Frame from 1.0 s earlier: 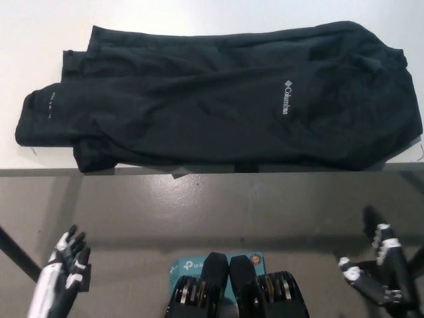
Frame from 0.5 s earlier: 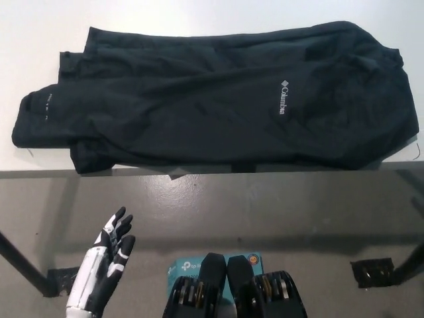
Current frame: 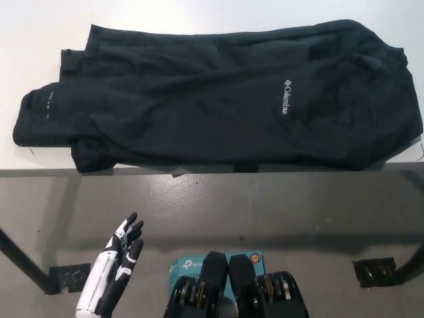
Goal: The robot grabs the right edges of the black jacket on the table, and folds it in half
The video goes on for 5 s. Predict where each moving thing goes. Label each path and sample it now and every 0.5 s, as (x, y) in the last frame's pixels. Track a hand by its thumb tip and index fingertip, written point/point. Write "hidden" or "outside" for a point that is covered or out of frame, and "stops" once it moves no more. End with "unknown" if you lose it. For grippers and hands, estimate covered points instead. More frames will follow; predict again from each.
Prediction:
black jacket: (227, 98) (227, 98) (227, 98) (227, 98) (227, 98) (221, 98) (212, 99) (211, 96) (225, 91) (260, 81) (241, 82)
left robot hand: (139, 241)/(135, 213) (138, 249)/(133, 223) (132, 256)/(127, 231) (125, 254)/(118, 227) (124, 253)/(116, 225) (122, 251)/(114, 222) (118, 244)/(112, 217) (114, 241)/(109, 213) (110, 233)/(108, 209) (106, 229)/(107, 203) (105, 226)/(106, 198)
right robot hand: outside outside (400, 84)/(423, 74) (405, 93)/(422, 84) (407, 93)/(417, 87) (393, 97)/(402, 97) (358, 99)/(368, 101) (354, 89)/(363, 91) (390, 53)/(396, 57) outside outside

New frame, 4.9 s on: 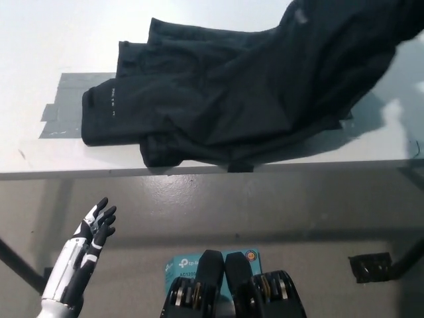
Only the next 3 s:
black jacket: (250, 82) (205, 83) (197, 89) (203, 89) stops
left robot hand: (105, 225)/(106, 198) (104, 227)/(107, 199) (111, 233)/(113, 202) (117, 231)/(114, 202) (115, 214)/(118, 186) (114, 194)/(121, 168) (112, 182)/(121, 156)
right robot hand: outside (144, 20)/(132, 8) (132, 126)/(118, 79) (170, 108)/(151, 60) (169, 43)/(158, 18) (286, 38)/(303, 21) outside

